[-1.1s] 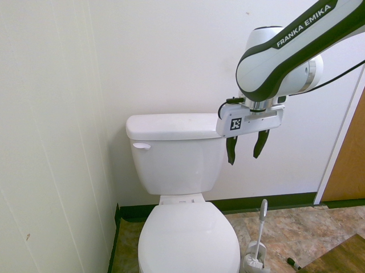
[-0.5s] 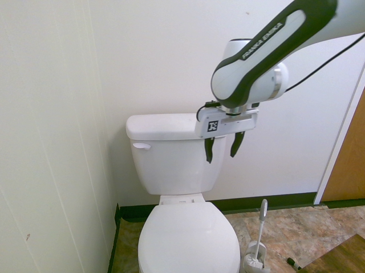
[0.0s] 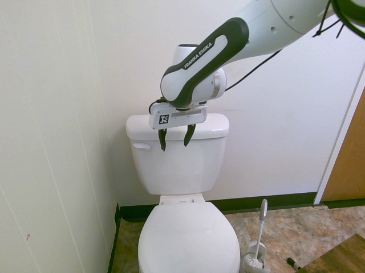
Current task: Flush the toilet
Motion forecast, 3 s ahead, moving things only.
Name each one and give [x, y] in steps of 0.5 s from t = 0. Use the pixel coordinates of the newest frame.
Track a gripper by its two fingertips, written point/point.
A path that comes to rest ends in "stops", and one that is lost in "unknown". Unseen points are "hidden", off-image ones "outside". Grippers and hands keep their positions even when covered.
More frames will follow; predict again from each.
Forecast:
robot gripper: [164, 151]/[185, 146] [153, 149]/[175, 144] [138, 149]/[157, 145] [136, 147]/[147, 144] [137, 147]/[140, 146] [136, 151]/[138, 151] [137, 145]/[138, 145]

